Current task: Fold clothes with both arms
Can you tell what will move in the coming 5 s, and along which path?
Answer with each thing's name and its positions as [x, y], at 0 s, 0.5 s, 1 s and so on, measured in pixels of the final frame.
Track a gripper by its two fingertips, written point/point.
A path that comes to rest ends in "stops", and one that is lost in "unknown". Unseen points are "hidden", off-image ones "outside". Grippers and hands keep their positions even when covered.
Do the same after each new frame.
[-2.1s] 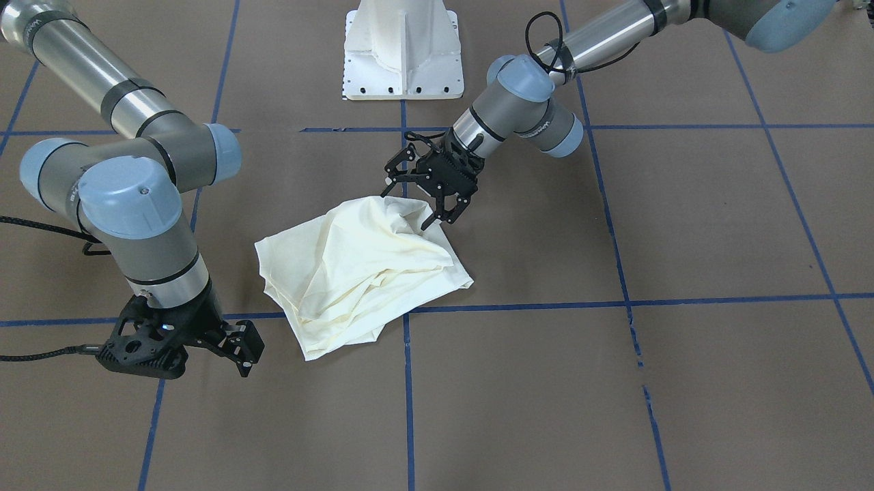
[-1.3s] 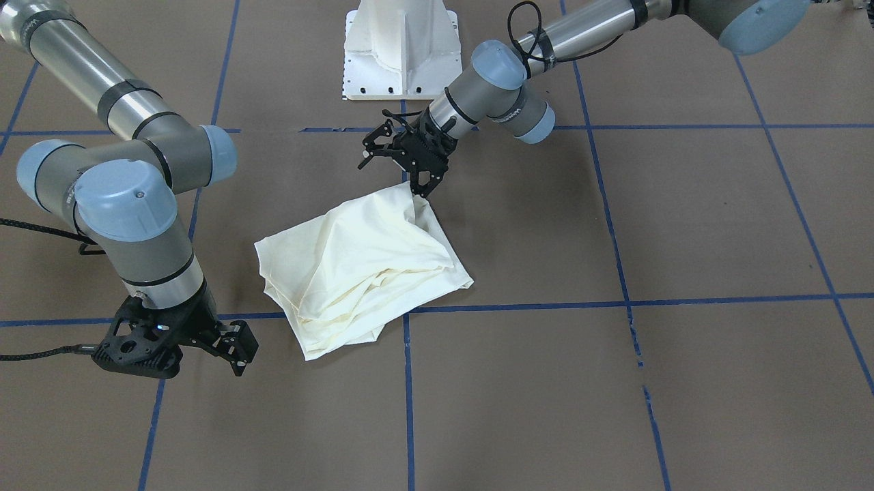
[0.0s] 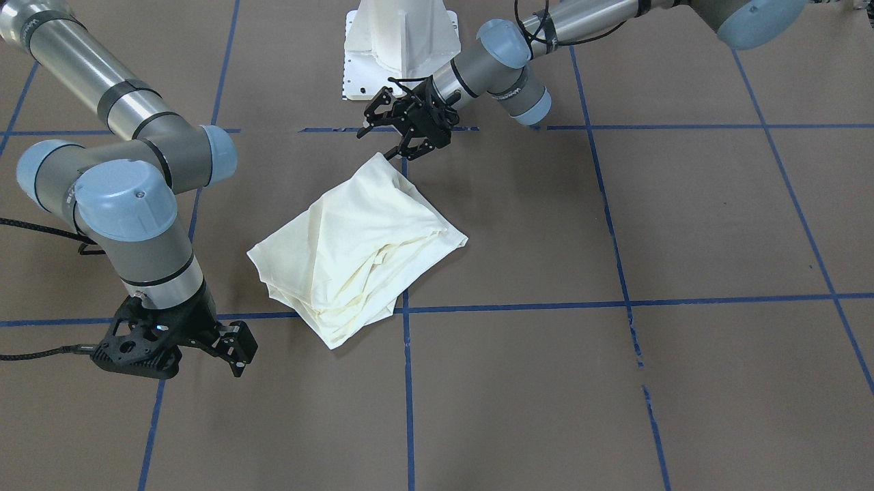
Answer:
cream folded garment: [355, 251] [355, 251] [374, 256] [393, 261] [399, 263] [405, 264] [411, 266] [411, 266] [412, 266] [418, 268] [425, 270]
robot's left gripper: [381, 159]/[358, 137] [376, 160]/[364, 149] [398, 173]/[397, 172] [462, 204]/[461, 204] [506, 221]/[497, 213] [525, 246]/[491, 222] [502, 258]/[476, 245] [484, 248]/[461, 239] [475, 246]/[473, 245] [493, 256]/[491, 256] [536, 278]/[503, 266]
robot's right gripper: [239, 372]/[180, 364] [240, 373]/[181, 364] [240, 372]/[181, 364] [239, 372]/[180, 364] [237, 371]/[178, 362] [236, 367]/[178, 359] [240, 365]/[182, 356] [241, 362]/[183, 354] [243, 358]/[186, 350] [242, 351]/[185, 344] [243, 350]/[186, 343]

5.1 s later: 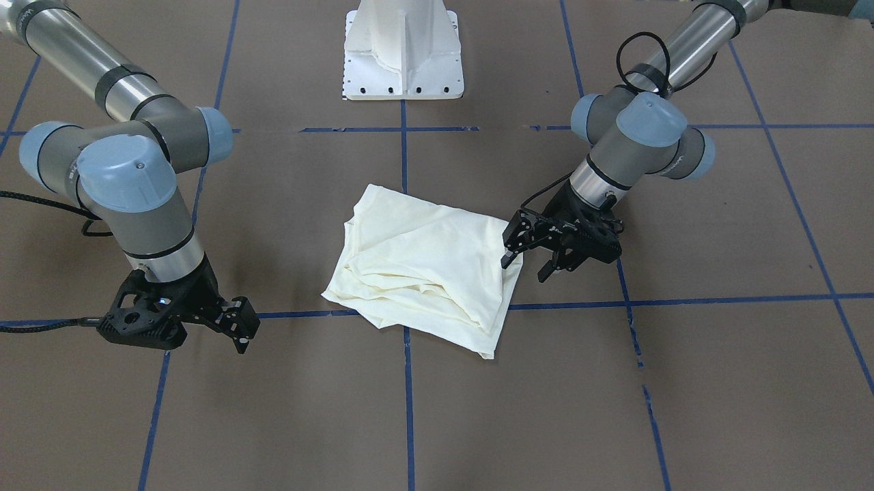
robot's left gripper: [539, 279]/[501, 264] [500, 250]/[460, 237] [488, 237]/[450, 226] [511, 242]/[473, 233] [523, 250]/[485, 240] [565, 267]/[521, 253] [642, 246]/[589, 230] [786, 216]/[721, 196] outside/[851, 169] outside outside/[872, 116]
robot's right gripper: [243, 349]/[186, 342] [243, 349]/[186, 342] [243, 349]/[186, 342] [243, 349]/[186, 342] [243, 349]/[186, 342] [218, 321]/[161, 317] [84, 291]/[20, 295] outside outside outside outside

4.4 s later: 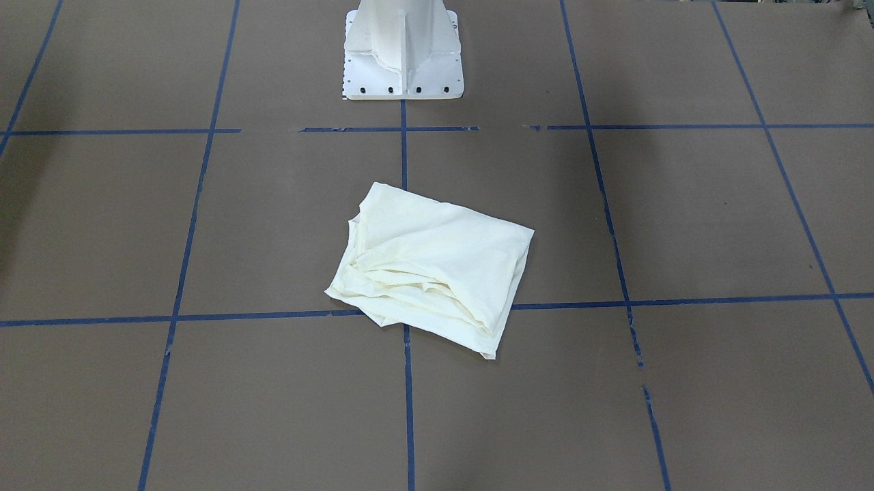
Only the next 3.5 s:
robot's left gripper: outside outside/[870, 117] outside outside outside stops

